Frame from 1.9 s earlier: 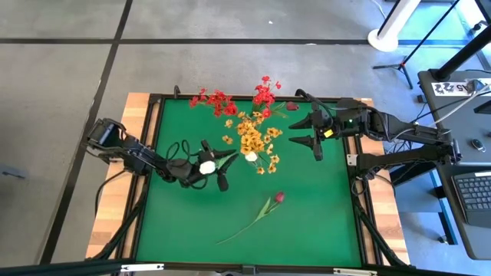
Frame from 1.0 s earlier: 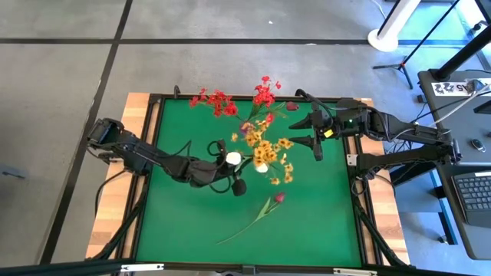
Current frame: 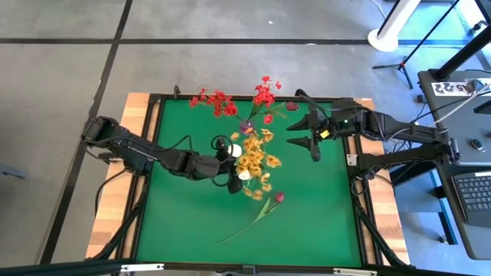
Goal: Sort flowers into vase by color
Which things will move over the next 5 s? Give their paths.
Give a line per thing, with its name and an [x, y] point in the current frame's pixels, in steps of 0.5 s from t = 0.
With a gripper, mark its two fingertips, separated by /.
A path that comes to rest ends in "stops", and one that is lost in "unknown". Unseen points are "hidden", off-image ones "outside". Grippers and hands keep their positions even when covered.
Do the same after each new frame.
robot's left gripper: [250, 159]/[250, 159] [251, 159]/[251, 159] [251, 161]/[251, 161] [253, 171]/[253, 171] [250, 171]/[251, 176] [236, 166]/[238, 177] [219, 193]/[219, 205] [235, 211]/[236, 221] [249, 216]/[249, 226] [246, 223]/[246, 233] [245, 219]/[246, 229]
robot's right gripper: [287, 141]/[287, 130] [286, 141]/[286, 130] [286, 141]/[286, 130] [286, 140]/[286, 129] [286, 140]/[286, 129] [286, 140]/[286, 129] [286, 140]/[286, 129] [285, 138]/[285, 127] [286, 137]/[286, 126] [285, 132]/[287, 122] [284, 128]/[286, 119]

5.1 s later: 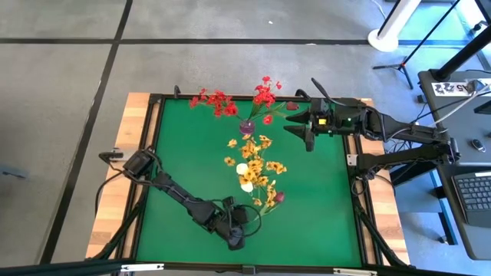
dark red tulip: [257, 218] [239, 222] [223, 220] [212, 200] [204, 191] [206, 203] [196, 130] [208, 111] [226, 104] [240, 100] [254, 101]
robot's left gripper: [243, 216]/[245, 226] [229, 220]/[230, 220] [194, 226]/[194, 226] [166, 189]/[166, 189] [184, 209]/[184, 209] [191, 213]/[191, 213] [191, 148]/[191, 148] [205, 127]/[205, 127] [214, 125]/[214, 125] [238, 120]/[238, 120] [243, 125]/[243, 125]
robot's right gripper: [284, 127]/[287, 119] [283, 127]/[285, 119] [283, 125]/[286, 118] [281, 119]/[285, 113] [273, 120]/[277, 113] [272, 121]/[275, 114] [268, 122]/[272, 114] [263, 121]/[264, 110] [247, 122]/[248, 112] [245, 119]/[246, 109] [245, 114]/[247, 106]

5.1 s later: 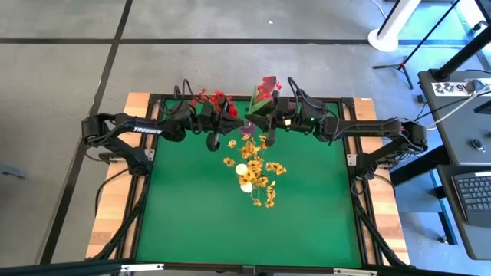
dark red tulip: [257, 101] [257, 102] [258, 100] [255, 98] [245, 95] [245, 92] [242, 90] [238, 94] stops
robot's left gripper: [243, 125]/[243, 125] [244, 123]/[244, 123] [227, 117]/[226, 124] [209, 121]/[210, 129] [210, 131]/[211, 138] stops
robot's right gripper: [245, 114]/[246, 108] [246, 110]/[246, 110] [249, 106]/[249, 106] [251, 104]/[251, 104] [244, 102]/[244, 102] [241, 98]/[241, 98] [240, 101]/[240, 101] [239, 106]/[239, 106] [238, 106]/[238, 106] [241, 104]/[241, 104] [241, 103]/[241, 103]

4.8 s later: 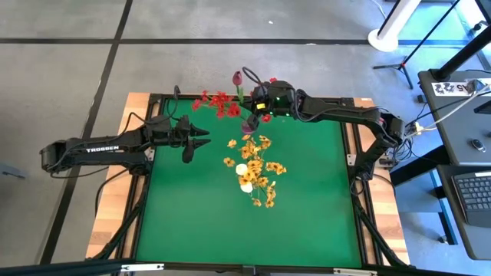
dark red tulip: [240, 95] [240, 94] [240, 99] [240, 104] [238, 109] [232, 113] [229, 115] stops
robot's right gripper: [241, 103]/[241, 103] [241, 102]/[241, 102] [243, 110]/[243, 110] [244, 113]/[244, 113] [243, 118]/[244, 115] [248, 117]/[253, 107] [248, 113]/[253, 102] [243, 123]/[245, 113] [243, 128]/[243, 118] [244, 126]/[244, 117] [246, 124]/[246, 122]

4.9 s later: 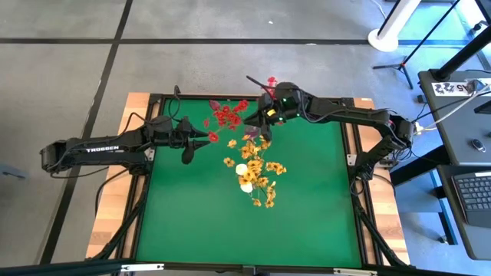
robot's right gripper: [245, 122]/[245, 121] [247, 128]/[250, 118] [251, 131]/[252, 117] [249, 134]/[250, 119] [247, 137]/[248, 122] [245, 139]/[244, 125] [247, 145]/[242, 132] [245, 142]/[242, 134] [245, 142]/[244, 138] [249, 137]/[248, 133] [254, 133]/[251, 129]

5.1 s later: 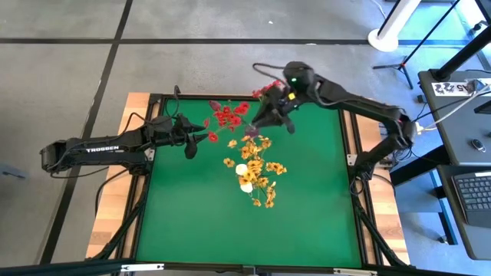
robot's left gripper: [206, 129]/[208, 135] [207, 124]/[208, 130] [204, 121]/[204, 122] [203, 127]/[203, 127] [194, 129]/[194, 129] [199, 143]/[199, 143] [198, 137]/[198, 137] stops
robot's right gripper: [256, 128]/[253, 124] [263, 124]/[262, 118] [293, 124]/[293, 117] [308, 121]/[309, 119] [317, 126]/[317, 126] [310, 132]/[310, 132] [311, 129]/[311, 129] [309, 133]/[309, 132] [308, 136]/[308, 136] stops

